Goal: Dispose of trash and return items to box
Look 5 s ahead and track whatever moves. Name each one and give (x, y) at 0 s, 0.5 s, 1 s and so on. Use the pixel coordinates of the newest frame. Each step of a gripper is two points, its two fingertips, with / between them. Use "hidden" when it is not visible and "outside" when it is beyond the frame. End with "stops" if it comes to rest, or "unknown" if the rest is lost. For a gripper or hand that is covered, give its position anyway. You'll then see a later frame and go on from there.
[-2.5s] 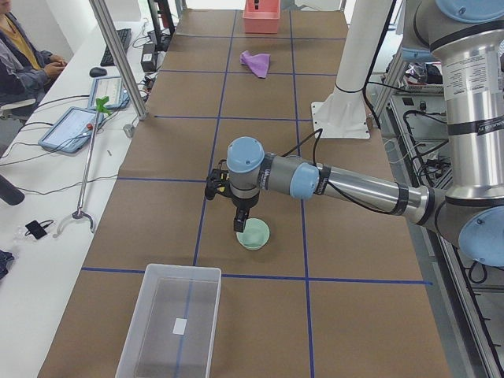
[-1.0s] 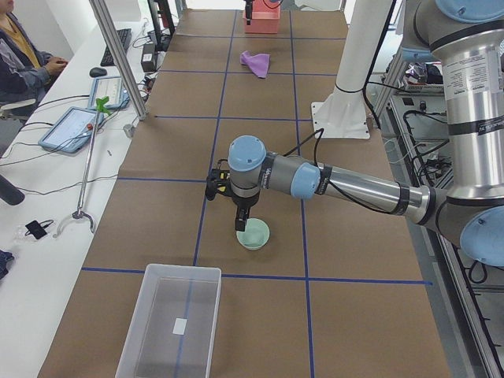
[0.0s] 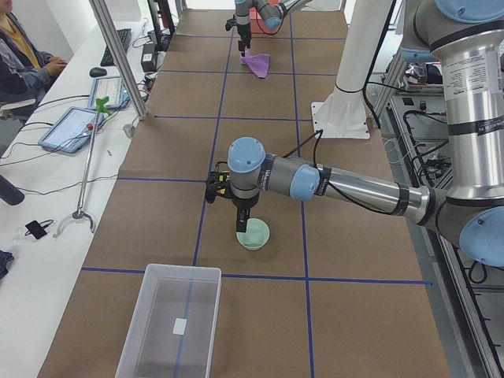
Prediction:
purple cloth: (256, 63) (256, 63) (254, 58) (250, 41) (247, 24) (254, 11) (260, 4) (264, 3) stops
yellow cup: (225, 183) (225, 183) (225, 183) (225, 183) (225, 183) (225, 183) (225, 183) (225, 183) (225, 183) (223, 180) (220, 172)
robot's left gripper: (242, 229)/(246, 203) (241, 228)/(245, 203) (241, 229)/(245, 203) (235, 221)/(238, 196) (228, 201)/(229, 181) (223, 194)/(223, 175) (223, 196)/(223, 178) (225, 197)/(225, 181) (226, 194)/(225, 187) (226, 185)/(226, 184) (221, 178)/(221, 177)
robot's right gripper: (243, 58)/(248, 51) (246, 66)/(250, 58) (248, 66)/(249, 64) (242, 45)/(242, 45) (242, 18)/(242, 18) outside outside outside outside outside (263, 1)/(263, 0)

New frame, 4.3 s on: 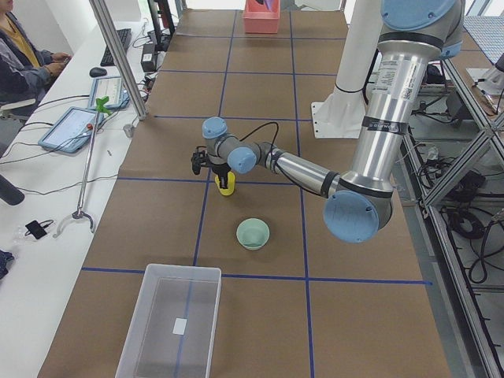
purple cloth: (265, 2) (266, 4) (266, 6) (265, 10) (263, 13) stops
yellow cup: (225, 183) (221, 176) (215, 179) (205, 202) (194, 225) (189, 252) (187, 283) (187, 293) stops
robot's left gripper: (225, 189)/(225, 188) (224, 180)/(224, 180) (218, 176)/(218, 176) (207, 183)/(207, 182) (191, 225)/(192, 224) (179, 275)/(179, 274) (179, 301)/(180, 300) (185, 302)/(185, 301) (186, 301)/(189, 290) (176, 280)/(181, 260) (208, 247)/(211, 228)
robot's right gripper: outside outside (263, 3)/(263, 3) (264, 7)/(263, 3) (259, 6)/(257, 1) (253, 3)/outside (251, 4)/outside (248, 5)/(248, 1) stops

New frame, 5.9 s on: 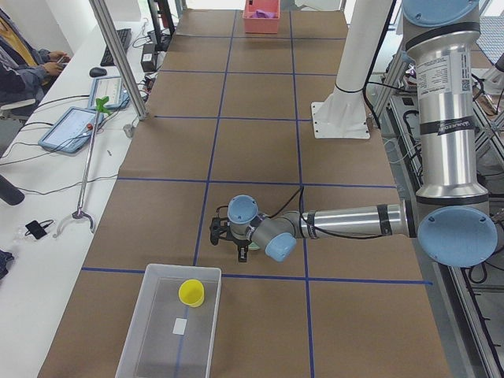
pale green bowl: (253, 234) (253, 233) (251, 233) (229, 256) (206, 279) (191, 295) hidden hidden hidden (184, 347) (184, 347)
robot's left gripper: (242, 258)/(243, 240) (243, 255)/(244, 240) (245, 244)/(245, 243) (234, 236)/(234, 235) (192, 269)/(192, 268) (185, 323)/(185, 322) (170, 335)/(170, 334) (180, 347)/(180, 346) (183, 352)/(182, 348) (186, 351)/(176, 319) (190, 284)/(190, 252)

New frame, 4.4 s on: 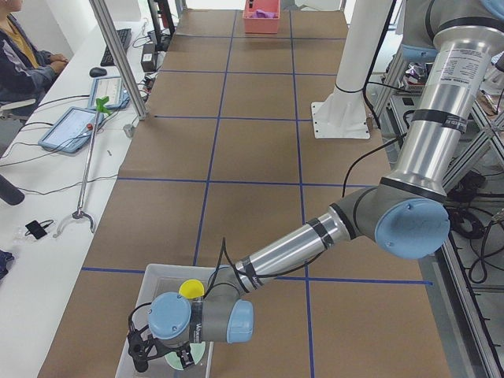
robot's left gripper: (185, 357)/(176, 327) (185, 291)/(182, 259) (205, 253)/(212, 225) (213, 233)/(220, 207) (211, 234)/(222, 209) (213, 230)/(224, 206) (215, 232)/(224, 207) (215, 238)/(220, 212) (218, 241)/(224, 216) (218, 241)/(224, 217) (216, 238)/(222, 214)

